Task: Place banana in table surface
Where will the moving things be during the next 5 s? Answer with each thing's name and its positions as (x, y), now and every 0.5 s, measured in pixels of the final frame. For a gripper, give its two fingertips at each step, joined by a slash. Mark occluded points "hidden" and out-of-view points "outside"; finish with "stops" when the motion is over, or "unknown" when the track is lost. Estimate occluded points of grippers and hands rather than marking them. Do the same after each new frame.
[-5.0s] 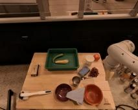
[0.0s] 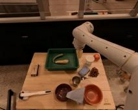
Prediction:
robot's right gripper: (78, 58)/(73, 45) (76, 57)/(70, 45) (75, 57)/(68, 45) (73, 58)/(66, 47) (73, 59)/(65, 48) (73, 59)/(64, 50) (73, 60)/(64, 51) (73, 61)/(65, 51) (73, 62)/(65, 52) (73, 63)/(65, 53) (73, 64)/(65, 54)

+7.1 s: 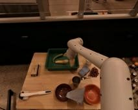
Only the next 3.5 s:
robot's right gripper: (71, 67)/(64, 57) (70, 67)/(63, 57) (69, 67)/(62, 58) (67, 67)/(61, 58) (66, 67)/(61, 61) (64, 65)/(63, 64) (64, 64)/(63, 63) (63, 63)/(63, 62)

